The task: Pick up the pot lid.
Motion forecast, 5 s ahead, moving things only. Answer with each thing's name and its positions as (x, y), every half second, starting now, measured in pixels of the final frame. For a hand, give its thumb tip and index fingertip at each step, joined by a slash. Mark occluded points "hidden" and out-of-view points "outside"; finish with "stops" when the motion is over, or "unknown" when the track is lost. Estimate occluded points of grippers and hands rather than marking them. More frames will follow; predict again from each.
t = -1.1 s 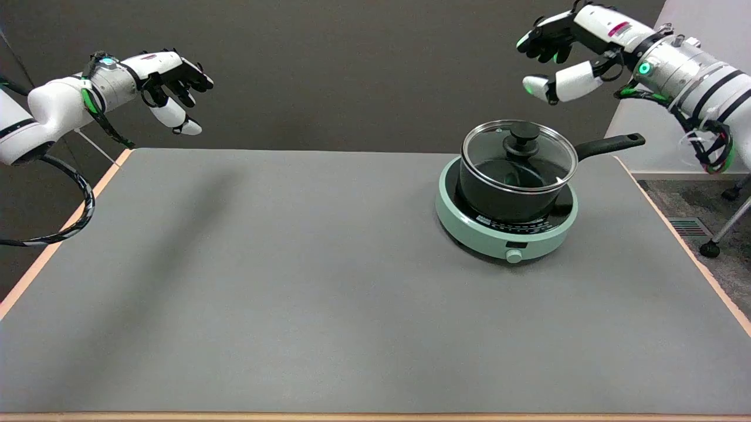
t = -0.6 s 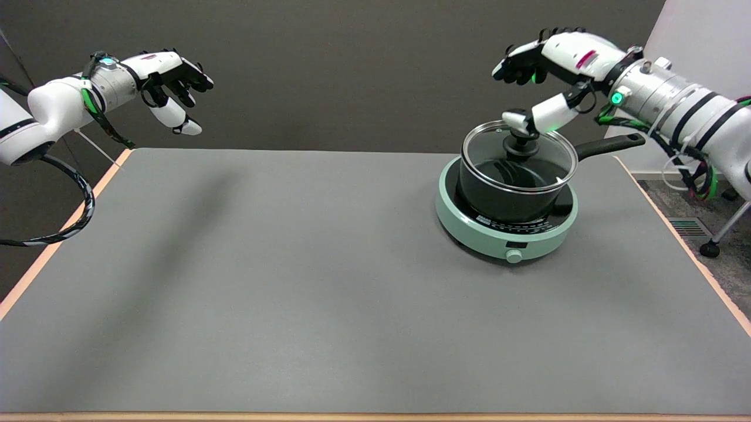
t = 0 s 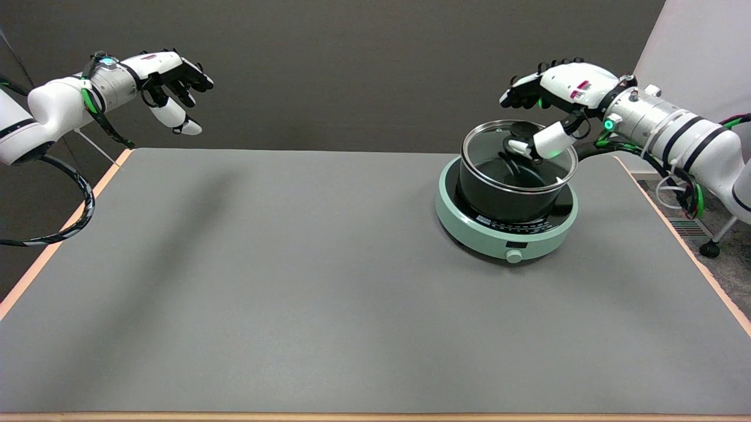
right robot hand: (509, 144)/(501, 104) (516, 146)/(510, 108) (521, 147)/(516, 111) (512, 145)/(508, 109) (504, 142)/(499, 109) (503, 141)/(499, 111) (509, 144)/(504, 114) (515, 147)/(509, 117) (518, 148)/(513, 118) (521, 147)/(515, 117) (510, 146)/(504, 117)

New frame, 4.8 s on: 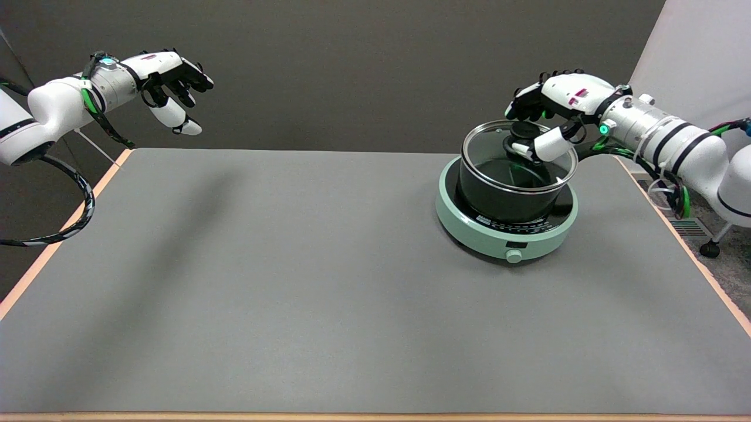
glass pot lid: (519, 156) (519, 156) (519, 156) (519, 156) (519, 156) (520, 158) (525, 158) (527, 158) (526, 154) (524, 146) (522, 138)
right robot hand: (513, 145)/(507, 116) (506, 147)/(500, 118) (509, 149)/(505, 123) (513, 148)/(510, 125) (515, 147)/(513, 128) (512, 148)/(515, 130) (510, 150)/(519, 133) (511, 150)/(520, 134) (512, 146)/(520, 129) (514, 139)/(521, 121) (515, 132)/(522, 114)

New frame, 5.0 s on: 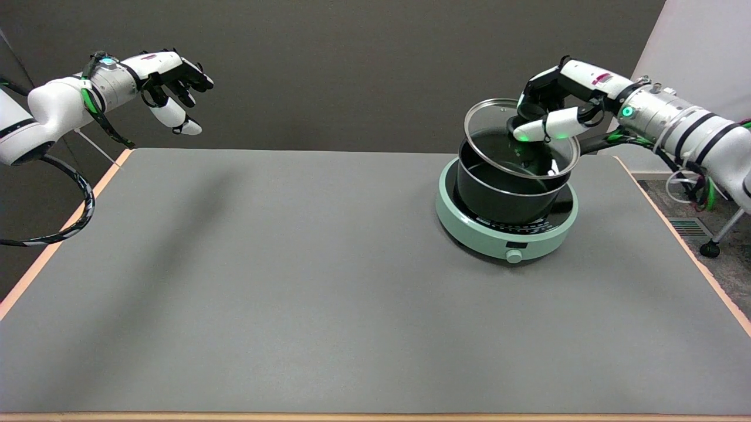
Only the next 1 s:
glass pot lid: (522, 138) (573, 137) (624, 136)
right robot hand: (515, 132)/(522, 114) (567, 131)/(578, 112) (620, 129)/(633, 111)

